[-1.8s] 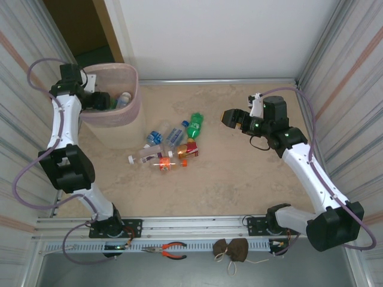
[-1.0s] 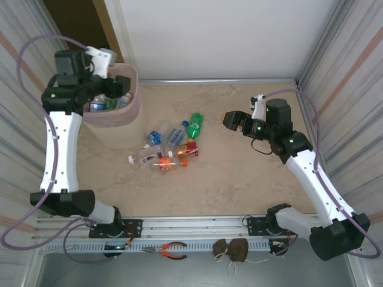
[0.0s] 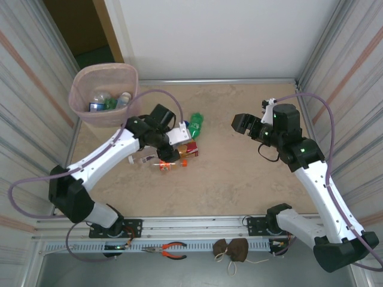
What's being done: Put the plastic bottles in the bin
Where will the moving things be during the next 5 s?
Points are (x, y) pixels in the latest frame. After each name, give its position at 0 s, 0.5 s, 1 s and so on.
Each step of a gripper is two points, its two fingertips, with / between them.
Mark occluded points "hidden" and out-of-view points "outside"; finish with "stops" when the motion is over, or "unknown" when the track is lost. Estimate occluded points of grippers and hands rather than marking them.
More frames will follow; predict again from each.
clear bottle with orange label: (168, 164) (168, 164) (168, 166) (169, 166) (173, 158) (161, 123) (138, 80) (119, 69) (105, 68) (109, 78) (111, 86)
robot's left gripper: (173, 141)/(178, 156) (172, 151)/(175, 167) (170, 161)/(173, 175) (170, 163)/(172, 175) (176, 156)/(178, 168) (172, 122)/(178, 133) (139, 76)/(150, 82) (104, 60)/(112, 54) (101, 68)/(105, 58) (104, 80)/(108, 68) (92, 71)/(97, 57)
robot's right gripper: (234, 120)/(248, 125) (233, 120)/(247, 125) (231, 123)/(245, 128) (231, 123)/(245, 128) (233, 123)/(247, 128) (233, 116)/(248, 121) (230, 111)/(244, 117) (225, 108)/(239, 115) stops

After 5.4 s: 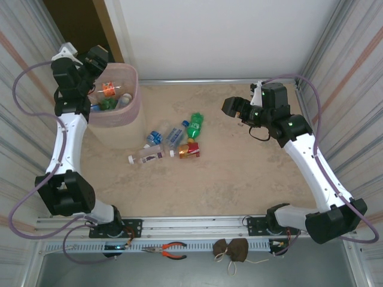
bottle with red and gold label: (186, 151) (186, 151) (186, 151) (186, 151) (187, 153) (188, 156) (189, 159) (189, 159) (189, 159) (190, 149) (185, 133)
robot's left gripper: (95, 60)/(103, 50) (138, 64)/(151, 65) (184, 106)/(194, 118) (188, 132)/(196, 144) (186, 142)/(193, 154) (186, 151)/(192, 161) (185, 153)/(193, 164) (186, 154)/(193, 164) (186, 155)/(193, 165) (187, 155)/(193, 163) (184, 128)/(191, 136)
robot's right gripper: (224, 106)/(237, 112) (226, 106)/(239, 112) (232, 107)/(246, 113) (238, 108)/(252, 115) stops

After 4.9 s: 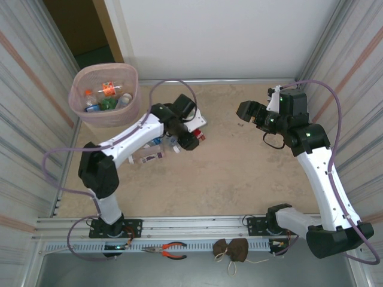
bottle with red and gold label: (191, 141) (162, 101) (116, 82) (92, 80) (96, 87) (101, 94) (99, 99) (103, 105) (106, 107) stops
robot's left gripper: (188, 136)/(194, 145) (156, 99)/(166, 106) (111, 79)/(123, 82) (85, 79)/(97, 80) (77, 85)/(92, 86) (74, 82)/(94, 83) (78, 78)/(97, 79) (94, 91)/(103, 91) (99, 95)/(108, 94) (126, 85)/(135, 88) (165, 113)/(174, 122)

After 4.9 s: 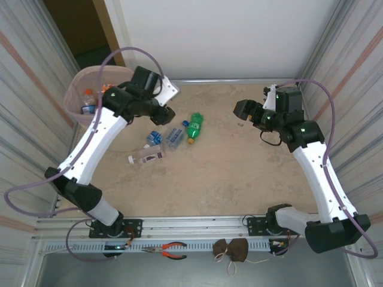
clear bottle with purple grape label: (147, 155) (147, 155) (147, 156) (146, 158) (147, 160) (150, 161) (153, 164) (143, 140) (130, 108) (117, 77) (104, 74)
robot's left gripper: (162, 106)/(171, 115) (163, 136)/(171, 147) (154, 143)/(163, 153) (157, 150)/(165, 159) (158, 151)/(164, 157) (159, 152)/(167, 160) (158, 155)/(164, 161) (160, 141)/(166, 145) (143, 102)/(150, 105) (103, 72)/(109, 70) (83, 67)/(86, 62)

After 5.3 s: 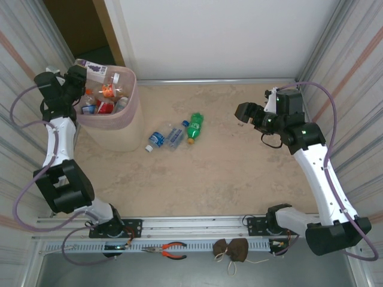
clear bottle with purple grape label: (97, 72) (104, 73) (111, 76) (117, 80) (122, 84) (124, 86) (124, 88) (124, 89) (124, 93) stops
robot's left gripper: (85, 75)/(85, 69) (89, 75)/(89, 69) (102, 80)/(103, 74) (96, 83)/(99, 71) (101, 56)/(105, 51) (122, 67)/(125, 64) (131, 84)/(133, 82) (130, 71)/(134, 69) (161, 84)/(168, 86) (168, 111)/(176, 114) (165, 120)/(175, 126)

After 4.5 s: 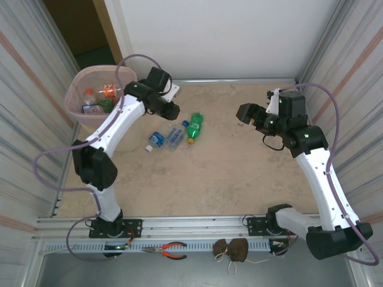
blue-label bottle with white cap: (159, 136) (159, 136) (159, 136) (159, 136) (160, 132) (161, 129) (161, 111) (134, 86) (116, 86) (115, 97) (119, 106)
robot's left gripper: (168, 111)/(176, 114) (165, 120)/(175, 126) (160, 123)/(170, 128) (161, 129)/(172, 134) (161, 132)/(172, 137) (162, 128)/(172, 132) (164, 100)/(174, 104) (134, 68)/(145, 71) (107, 70)/(118, 71) (112, 92)/(123, 92) (120, 100)/(132, 100)

